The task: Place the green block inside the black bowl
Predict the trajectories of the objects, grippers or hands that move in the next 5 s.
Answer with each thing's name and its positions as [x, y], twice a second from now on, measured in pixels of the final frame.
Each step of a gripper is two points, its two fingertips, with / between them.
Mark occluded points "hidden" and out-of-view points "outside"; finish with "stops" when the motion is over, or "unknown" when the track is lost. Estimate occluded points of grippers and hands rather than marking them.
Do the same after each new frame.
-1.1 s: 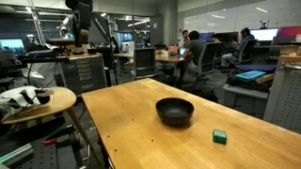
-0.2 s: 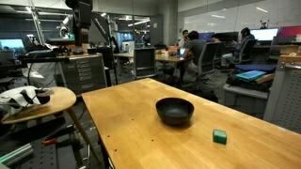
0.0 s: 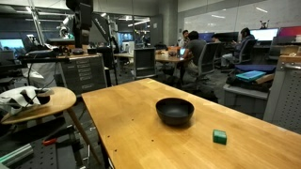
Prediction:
gripper: [85, 44]/[79, 48] [101, 44]/[89, 50] [136, 55]/[114, 57] [162, 76]/[136, 76] [175, 93]/[149, 93] [195, 109]/[168, 108] [209, 118]/[182, 115] [224, 126]/[196, 123] [236, 130]/[207, 127] [235, 136]/[207, 133] [236, 141]/[208, 136]

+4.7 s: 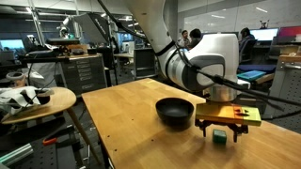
green block: [220, 137] [220, 137] [225, 138] [227, 141] [220, 123] [210, 99] [190, 83] [175, 85] [167, 95] [164, 103] [167, 109]
gripper: [234, 141]/[206, 136] [239, 139]/[211, 135] [233, 140]/[218, 138] [234, 143]/[219, 141] [235, 130]/[220, 128] [221, 99]/[207, 99] [196, 80]/[185, 79] [175, 86]/[166, 86] [168, 98]/[159, 98] [169, 102]/[160, 102] [174, 106]/[162, 106]

